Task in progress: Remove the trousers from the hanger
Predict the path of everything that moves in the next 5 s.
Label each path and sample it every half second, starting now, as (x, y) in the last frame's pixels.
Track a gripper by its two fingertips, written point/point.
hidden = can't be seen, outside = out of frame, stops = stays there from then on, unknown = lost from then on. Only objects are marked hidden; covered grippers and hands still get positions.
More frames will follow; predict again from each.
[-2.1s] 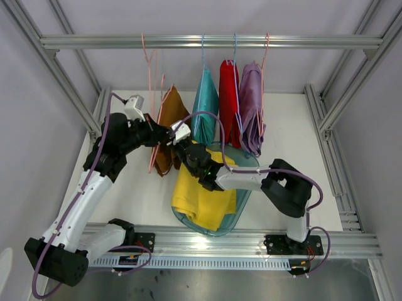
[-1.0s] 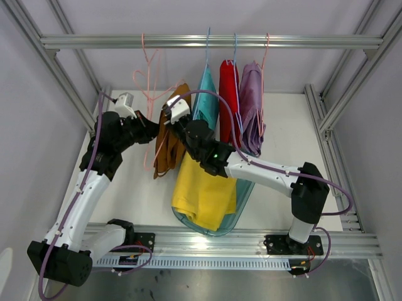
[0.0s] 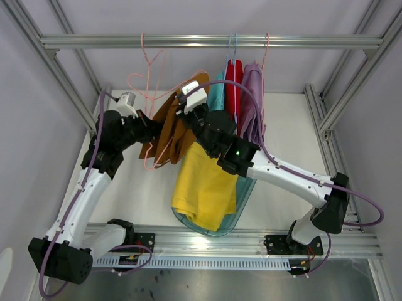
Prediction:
brown trousers: (178, 122) (184, 120) (191, 116) (198, 117) (205, 117) (210, 117) (229, 124) (255, 139) (258, 166) (265, 171) (264, 173)
pink wire hanger: (165, 115) (168, 114) (171, 113) (177, 115) (184, 120) (184, 128) (182, 132) stops
blue wire hanger: (225, 85) (226, 85) (227, 85) (229, 85) (230, 85) (231, 85) stops
robot's left gripper: (164, 126)/(164, 126) (164, 126)/(164, 126) (166, 127)/(166, 127) (169, 129)/(169, 129) (179, 139)/(179, 139) (174, 147)/(174, 147) (168, 152)/(168, 152) stops
robot's right gripper: (181, 98)/(182, 97) (186, 101)/(187, 100) (210, 93)/(211, 93) (221, 95)/(223, 94) (225, 96)/(227, 96) (235, 87)/(237, 86) (248, 90)/(250, 89) (276, 109)/(278, 108) (270, 138)/(272, 137) (281, 140)/(282, 140) (280, 145)/(282, 144)

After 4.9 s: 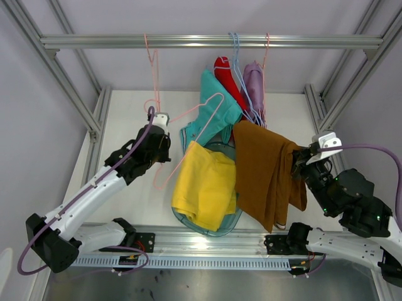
brown trousers: (268, 172) (253, 176) (231, 184) (216, 185) (215, 184) (214, 184) (211, 185) stops
pink wire hanger: (180, 133) (179, 132) (174, 133) (171, 134) (171, 134) (171, 134) (169, 134) (164, 136) (149, 141) (134, 131) (128, 110)
blue wire hanger: (234, 83) (231, 85) (229, 86) (228, 87) stops
robot's left gripper: (168, 150)/(168, 150) (167, 149)/(167, 149) (163, 147)/(163, 147) (161, 146)/(161, 146) (161, 146)/(161, 146) (161, 146)/(161, 146) (161, 147)/(161, 147) (153, 148)/(153, 148) (139, 156)/(139, 156) (124, 145)/(124, 145) (117, 125)/(117, 125)
robot's right gripper: (285, 143)/(286, 143) (248, 140)/(250, 140) (209, 153)/(211, 152) (179, 172)/(196, 154) (202, 162)/(223, 150) (201, 181)/(220, 173) (199, 183)/(219, 175) (204, 168)/(225, 162) (212, 178)/(232, 171) (210, 177)/(228, 171) (204, 180)/(221, 173)

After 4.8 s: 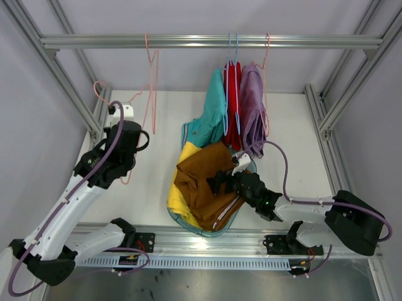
brown trousers: (209, 185) (207, 185) (202, 184) (199, 183) stops
pink wire hanger: (129, 124) (126, 93) (131, 86) (134, 82) stops
blue wire hanger: (225, 87) (225, 87) (221, 87) stops
translucent teal basket: (212, 189) (210, 189) (205, 188) (201, 187) (200, 188) stops
yellow trousers: (199, 187) (198, 187) (193, 186) (188, 185) (188, 186) (185, 188) stops
robot's left gripper: (119, 138)/(119, 138) (116, 107)/(116, 107) (118, 83)/(118, 83) (130, 95)/(130, 95) (132, 103)/(141, 104) (116, 107)/(130, 106) (139, 130)/(153, 132) (152, 133)/(166, 137) (168, 135)/(181, 142) (189, 104)/(201, 112) (214, 93)/(226, 97)
robot's right gripper: (207, 178)/(225, 171) (199, 179)/(216, 172) (191, 177)/(207, 169) (189, 177)/(205, 169) (188, 179)/(204, 170) (186, 186)/(203, 177) (196, 180)/(216, 171) (196, 171)/(217, 161) (208, 184)/(229, 173) (223, 186)/(243, 175) (228, 186)/(248, 176)

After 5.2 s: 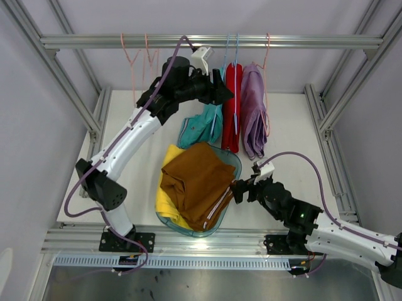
teal trousers: (205, 115) (206, 113) (209, 107) (209, 105) (209, 103) (205, 99) (190, 109) (178, 116) (177, 118) (171, 118) (170, 117)
blue wire hanger: (220, 87) (220, 87) (217, 86) (214, 83) (209, 78) (196, 76) (175, 98) (164, 113) (161, 116) (158, 115) (156, 115)
robot's left gripper: (222, 92)/(234, 96) (233, 93)/(237, 94) (232, 93)/(232, 93) (227, 89)/(227, 89) (224, 82)/(224, 82) (208, 80)/(208, 80) (183, 101)/(183, 101) (174, 117)/(174, 117) (173, 121)/(173, 121) (169, 120)/(169, 120) (168, 119)/(168, 119)
robot's right gripper: (231, 185)/(250, 176) (231, 185)/(251, 176) (230, 185)/(250, 176) (230, 185)/(250, 176) (230, 184)/(250, 176) (230, 185)/(249, 176) (229, 186)/(248, 177) (214, 186)/(232, 173) (186, 173)/(204, 156) (170, 147)/(189, 132) (161, 141)/(179, 126)

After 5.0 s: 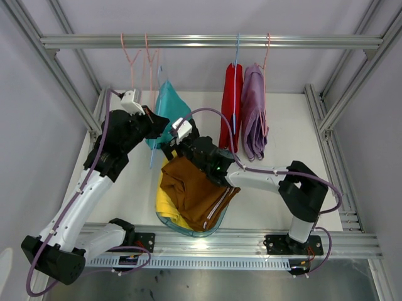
teal trousers: (170, 117) (170, 117) (170, 117) (171, 117) (178, 115) (187, 108) (201, 101) (215, 94) (225, 95) (229, 115) (257, 132)
blue wire hanger: (156, 115) (157, 115) (156, 114) (158, 113) (164, 111) (168, 110) (173, 114) (179, 118) (182, 122) (179, 123) (173, 120)
robot's left gripper: (168, 119)/(168, 119) (169, 120)/(169, 120) (168, 119)/(168, 119) (169, 119)/(169, 119) (169, 116)/(169, 116) (169, 117)/(169, 117) (170, 118)/(170, 118) (177, 123)/(177, 123) (183, 129)/(183, 129) (176, 130)/(176, 130) (173, 128)/(173, 128)
robot's right gripper: (161, 142)/(179, 126) (163, 135)/(181, 122) (169, 128)/(172, 125) (169, 119)/(169, 119) (179, 100)/(179, 100) (192, 60)/(192, 60) (224, 48)/(224, 48) (240, 42)/(240, 42) (249, 33)/(249, 33) (253, 81)/(253, 81) (277, 94)/(277, 94)

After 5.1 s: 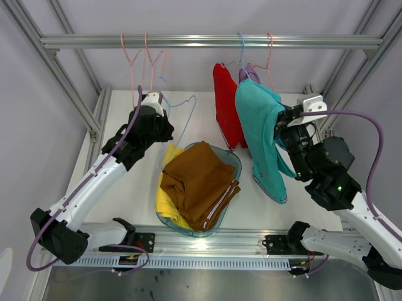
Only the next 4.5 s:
teal trousers: (264, 135) (234, 153) (218, 167) (212, 173) (210, 178) (208, 178) (206, 178) stops
robot's right gripper: (272, 99)/(272, 99) (228, 113)/(228, 113) (192, 129)/(192, 129) (180, 174)/(181, 173) (164, 203)/(179, 190) (170, 200)/(188, 184) (190, 176)/(208, 165) (188, 192)/(205, 182) (175, 181)/(194, 169) (182, 176)/(202, 166)

